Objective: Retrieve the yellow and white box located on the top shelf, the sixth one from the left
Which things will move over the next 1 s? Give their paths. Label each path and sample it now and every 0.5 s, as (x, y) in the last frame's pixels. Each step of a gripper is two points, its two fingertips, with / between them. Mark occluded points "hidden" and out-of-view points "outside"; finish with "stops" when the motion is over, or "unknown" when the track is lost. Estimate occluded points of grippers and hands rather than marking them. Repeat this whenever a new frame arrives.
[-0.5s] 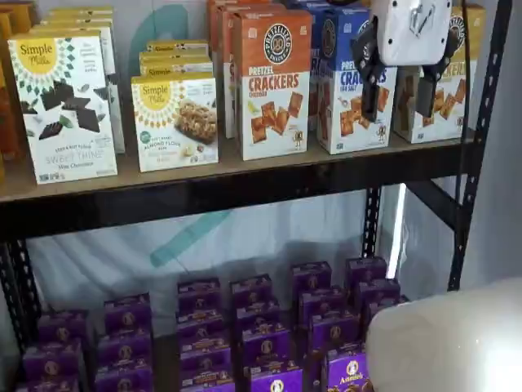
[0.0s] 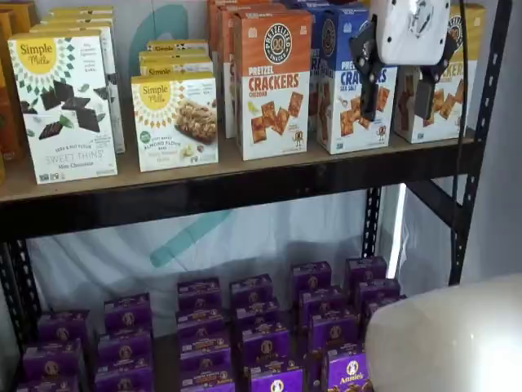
white gripper with black fingers: (371, 122)/(426, 119) (387, 109)/(438, 100) (407, 77)/(450, 72)

